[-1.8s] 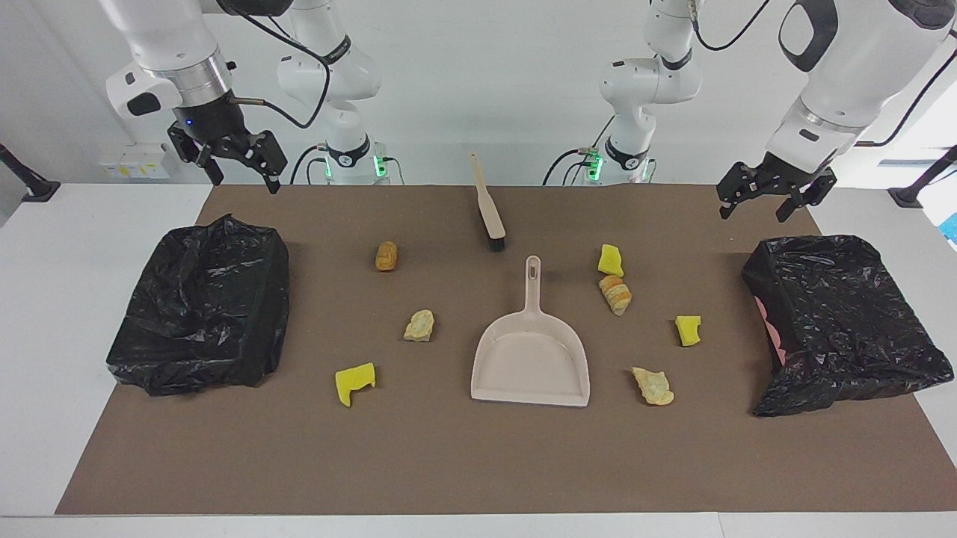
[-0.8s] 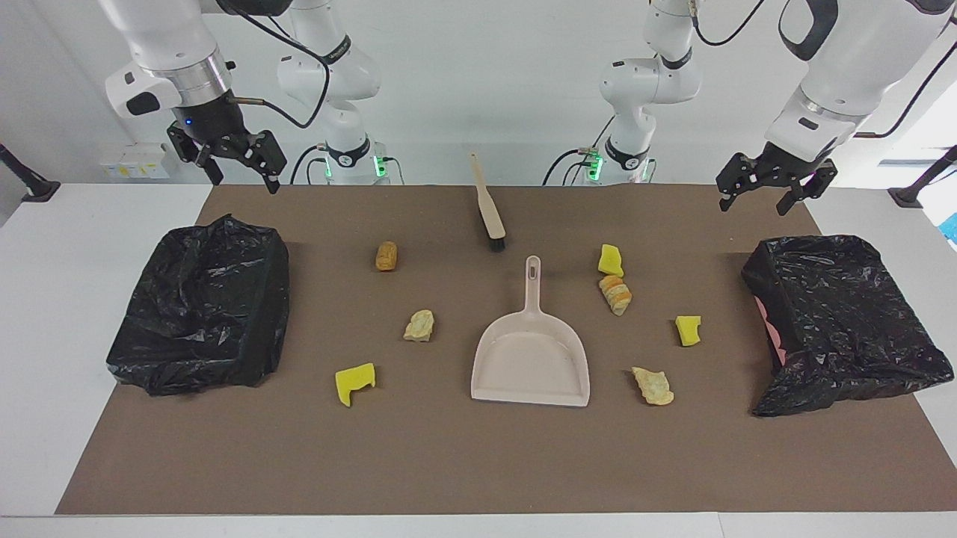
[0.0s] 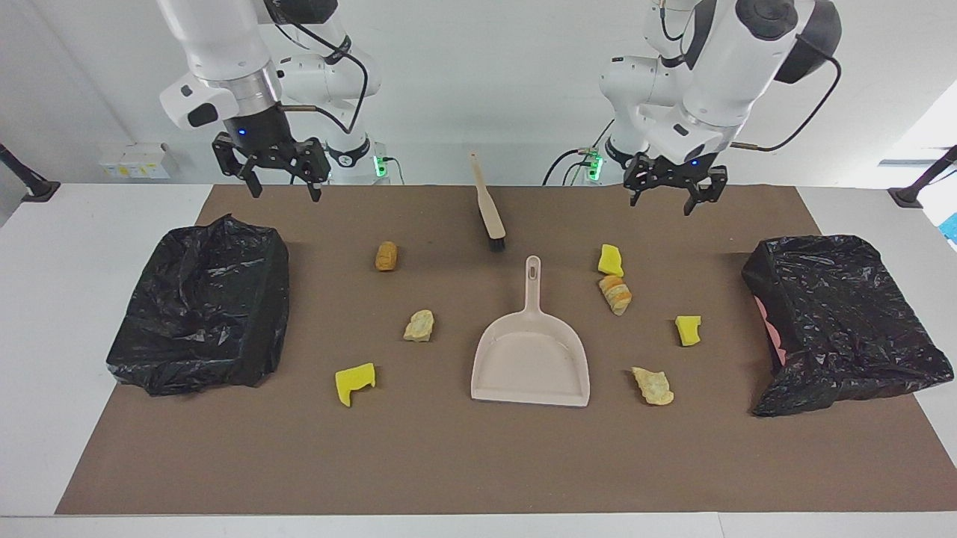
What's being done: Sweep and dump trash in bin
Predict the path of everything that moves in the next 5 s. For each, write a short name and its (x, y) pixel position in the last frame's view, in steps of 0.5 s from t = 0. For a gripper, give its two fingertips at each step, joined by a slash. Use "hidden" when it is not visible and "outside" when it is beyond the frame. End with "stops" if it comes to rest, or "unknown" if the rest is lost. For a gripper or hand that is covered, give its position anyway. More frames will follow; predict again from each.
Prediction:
beige dustpan: (531, 350) (531, 350) (531, 350) (531, 350) (531, 350) (531, 350) (532, 349) (545, 361) (548, 380) (534, 371) (528, 340)
beige hand brush with black bristles: (487, 208) (487, 208) (487, 208) (487, 208) (487, 208) (487, 208) (487, 208) (485, 208) (489, 211) (515, 227) (565, 255)
robot's left gripper: (636, 203)/(685, 211) (593, 212)/(637, 218) (542, 223)/(581, 227) (501, 208)/(537, 211) (475, 186)/(510, 188) (466, 180)/(500, 181) (465, 184)/(494, 184) (475, 186)/(484, 186) (477, 188)/(487, 188) (502, 202)/(512, 200) (547, 230)/(557, 227)
robot's right gripper: (260, 194)/(315, 198) (341, 240)/(392, 245) (409, 262)/(459, 268) (470, 265)/(517, 269) (507, 281)/(550, 283) (515, 282)/(555, 281) (517, 280)/(540, 279) (525, 279)/(539, 278) (502, 317)/(515, 311) (463, 323)/(472, 313) (448, 319)/(450, 306)

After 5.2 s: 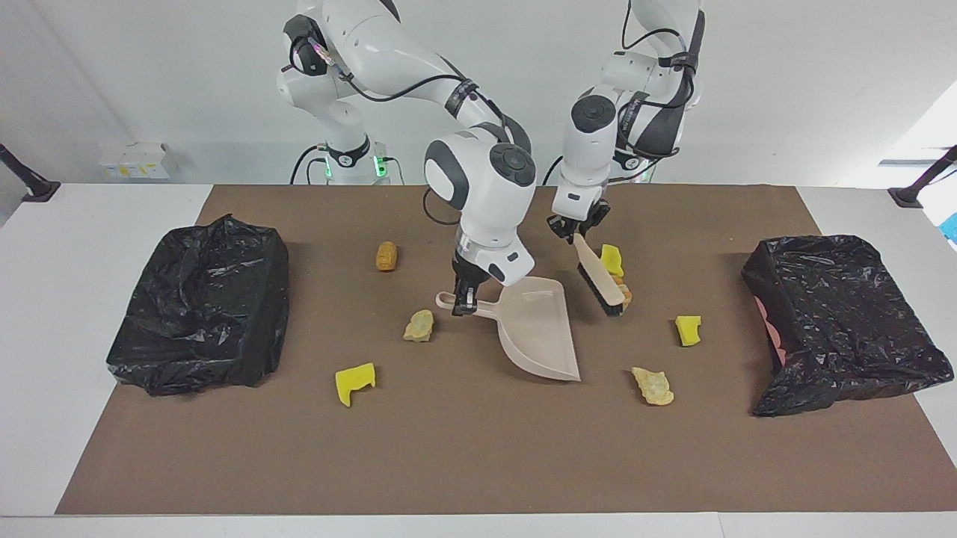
beige dustpan: (529, 324) (534, 314) (537, 305) (538, 303) (537, 300) (537, 300) (537, 300) (533, 302) (529, 301) (519, 306) (505, 321)
beige hand brush with black bristles: (594, 269) (667, 290) (720, 296) (694, 292) (647, 277) (598, 271) (556, 278) (602, 299) (663, 330) (672, 353) (628, 328)
yellow sponge piece with green backing: (610, 260) (610, 260) (610, 260) (610, 260) (608, 260) (590, 257) stops
striped croissant piece: (615, 294) (615, 294) (615, 294) (615, 294) (611, 294) (582, 295) (536, 302) (527, 306) (521, 304) (514, 308) (500, 320)
small yellow sponge piece: (688, 329) (688, 329) (688, 329) (681, 327) (642, 318) (597, 318) (552, 325) (554, 328) (553, 328) (542, 336) (522, 352)
flat pale pastry piece: (652, 386) (652, 386) (652, 386) (652, 386) (652, 386) (652, 386) (652, 386) (652, 386) (652, 386) (648, 386) (601, 349)
robot's left gripper: (571, 243)/(580, 239) (635, 264)/(645, 260) (694, 268)/(705, 264) (680, 263)/(691, 261) (630, 250)/(641, 247) (575, 246)/(585, 244) (532, 250)/(542, 250) (579, 265)/(590, 263) (647, 293)/(659, 293) (669, 322)/(681, 324) (641, 297)/(652, 302)
robot's right gripper: (457, 314)/(457, 301) (463, 307)/(463, 295) (465, 300)/(464, 288) (466, 299)/(466, 287) (466, 297)/(466, 285) (466, 297)/(466, 284) (466, 297)/(466, 284) (463, 298)/(462, 286) (458, 299)/(457, 287) (450, 298)/(451, 286) (431, 303)/(435, 291)

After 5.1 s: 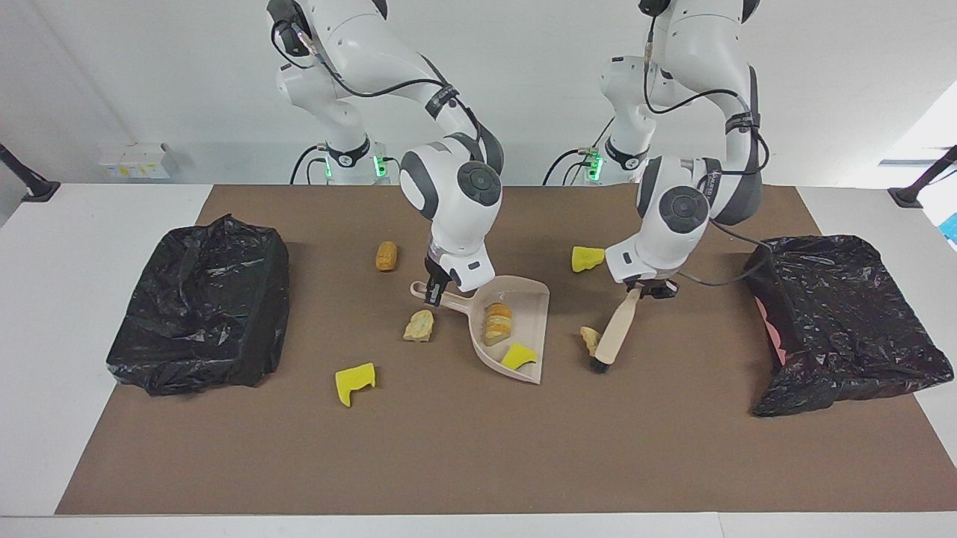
beige dustpan: (502, 324) (498, 323) (498, 323) (498, 323) (496, 317) (494, 309) (493, 308) (492, 309) (488, 312) (470, 320) (421, 327)
beige hand brush with black bristles: (618, 321) (555, 283) (562, 260) (587, 237) (589, 235) (581, 244) (555, 251) (517, 261) (509, 279) (532, 278) (535, 258)
yellow sponge piece with green backing: (586, 259) (586, 259) (586, 259) (586, 259) (581, 261) (573, 264) (542, 269) (511, 277) hidden (495, 293) (457, 299)
striped croissant piece: (496, 323) (492, 321) (492, 321) (492, 321) (490, 317) (488, 312) (487, 311) (484, 313) (475, 314) (458, 323) (411, 331)
small yellow sponge piece: (517, 356) (511, 354) (511, 354) (511, 354) (514, 349) (517, 341) (517, 339) (516, 339) (512, 339) (495, 349) (443, 360)
flat pale pastry piece: (591, 341) (531, 305) (525, 307) (526, 308) (523, 302) (518, 293) (514, 291) (500, 291) (488, 294) (473, 300) (429, 304)
robot's left gripper: (630, 290)/(641, 295) (559, 254)/(569, 257) (545, 235)/(556, 233) (555, 217)/(563, 211) (567, 209)/(573, 202) (551, 232)/(557, 226) (527, 233)/(535, 230) (492, 237)/(501, 235) (479, 252)/(488, 250) (503, 258)/(512, 255) (514, 232)/(523, 229)
robot's right gripper: (429, 304)/(432, 292) (424, 301)/(428, 289) (424, 301)/(428, 289) (424, 300)/(428, 288) (423, 301)/(426, 289) (421, 305)/(421, 292) (420, 309)/(420, 296) (418, 311)/(418, 298) (413, 314)/(412, 301) (399, 320)/(399, 307) (345, 326)/(347, 312)

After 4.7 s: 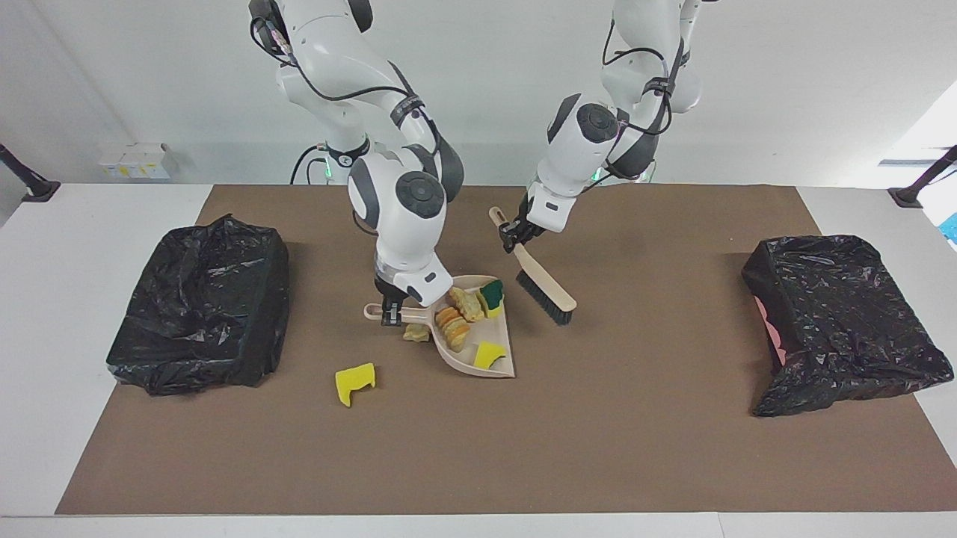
beige dustpan: (464, 324) (400, 329) (280, 307) (193, 291) (165, 285) (163, 275) (161, 252) (158, 252) (185, 273) (277, 329) (356, 395)
beige hand brush with black bristles: (540, 275) (532, 250) (514, 233) (503, 223) stops
yellow sponge piece with green backing: (490, 297) (440, 300) (330, 280) (248, 266) (223, 269) (235, 271) (254, 264) stops
striped croissant piece: (452, 327) (391, 333) (272, 308) (183, 290) (157, 285) (178, 284) (214, 281) (217, 281) hidden (208, 287) (208, 287)
small yellow sponge piece: (489, 354) (420, 363) (288, 338) (195, 319) (171, 315) (186, 321) (216, 328) stops
flat pale pastry piece: (467, 303) (410, 305) (296, 283) (210, 267) (188, 265) (209, 267) (239, 265) (239, 265) hidden (239, 265) (239, 265)
robot's left gripper: (508, 250)/(517, 246) (512, 222)/(522, 220) (493, 195)/(502, 194) (488, 201)/(506, 200) (503, 226)/(537, 219) (548, 252)/(584, 245) (623, 251)/(666, 251) (694, 225)/(742, 229) (718, 209)/(767, 212) stops
robot's right gripper: (385, 324)/(385, 310) (311, 325)/(315, 311) (170, 299)/(178, 285) (83, 268)/(93, 254) (40, 255)/(49, 241) (68, 234)/(77, 221) (62, 209)/(70, 195) (38, 186)/(48, 173) (80, 217)/(91, 205) (172, 261)/(186, 251) (288, 309)/(306, 303)

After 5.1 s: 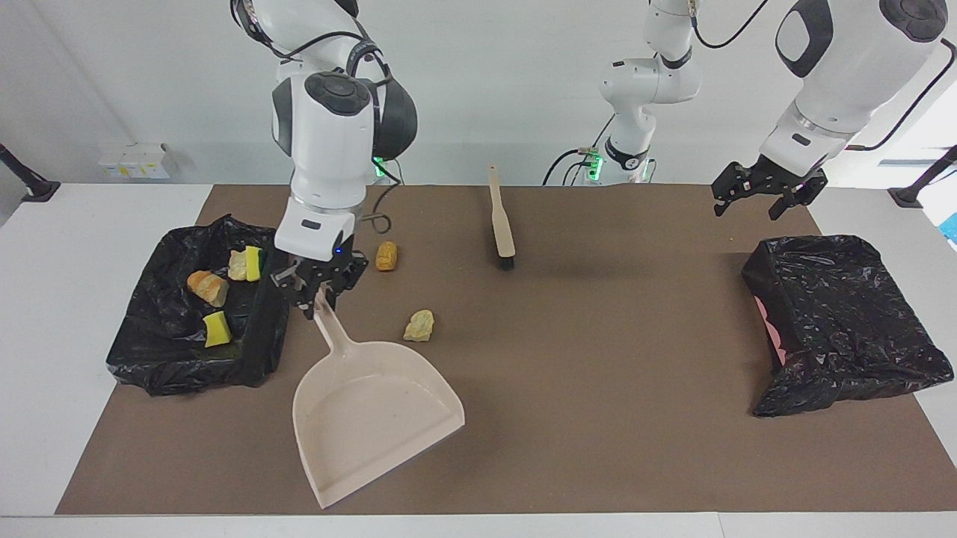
beige dustpan: (371, 408) (441, 415) (509, 389) (529, 383) stops
robot's left gripper: (721, 212)/(771, 215) (721, 213)/(772, 215) (721, 213)/(772, 216) (721, 213)/(772, 216) (721, 213)/(772, 216) (721, 213)/(772, 216) (721, 213)/(772, 216) (705, 214)/(756, 219) (644, 241)/(696, 248) (576, 291)/(623, 293) (526, 318)/(569, 318)
robot's right gripper: (312, 316)/(331, 310) (416, 318)/(434, 316) (496, 305)/(511, 305) (517, 304)/(532, 304) (516, 306)/(531, 306) (500, 301)/(540, 300) (480, 243)/(525, 242) (470, 200)/(512, 199) (467, 181)/(502, 177) (478, 184)/(510, 180) (491, 183)/(501, 183)

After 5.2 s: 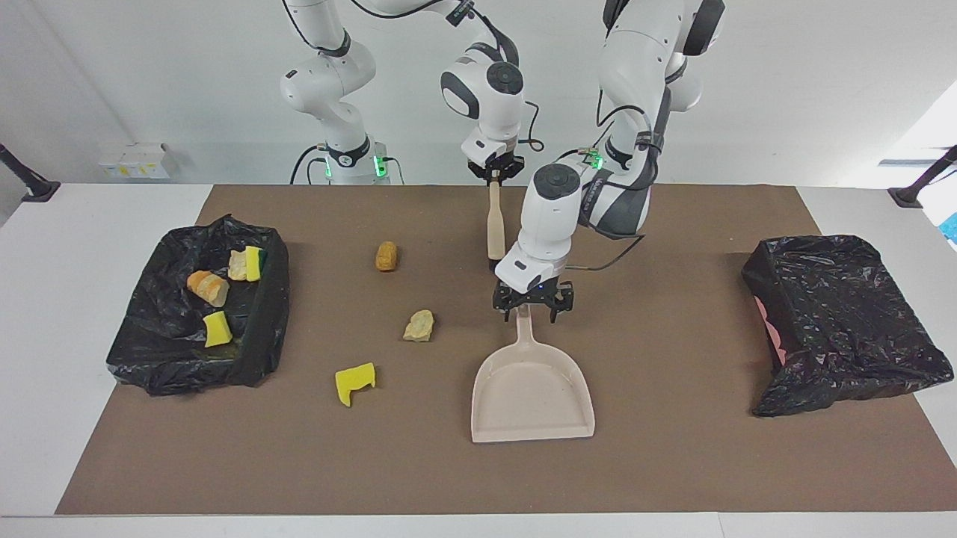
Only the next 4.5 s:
beige dustpan: (531, 384) (531, 383) (538, 379) (543, 362) (537, 341) (528, 328) (513, 317) (497, 311) stops
beige hand brush with black bristles: (495, 223) (438, 217) (394, 212) (387, 218) (394, 243) (404, 274) (429, 287) (462, 273) (446, 275) (372, 317)
small brown bread roll: (386, 256) (386, 256) (386, 256) (387, 256) (396, 275) (414, 302) (444, 308) (476, 298) (490, 288) (490, 288)
pale bread chunk: (420, 326) (420, 326) (420, 326) (420, 326) (420, 326) (428, 328) (452, 332) (484, 323) (499, 315) (501, 318)
robot's left gripper: (507, 319)/(549, 320) (511, 324)/(540, 324) (522, 322)/(536, 322) (560, 300)/(575, 304) (575, 288)/(585, 297) (579, 290)/(585, 301) (565, 285)/(571, 296) (554, 285)/(559, 296) (544, 285)/(547, 295) (545, 286)/(550, 296)
robot's right gripper: (489, 184)/(498, 185) (446, 170)/(456, 173) (424, 171)/(432, 177) (423, 181)/(430, 187) (427, 198)/(435, 203) (423, 227)/(433, 230) (429, 246)/(440, 246) (456, 224)/(466, 221) (442, 218)/(453, 215) (362, 262)/(374, 261)

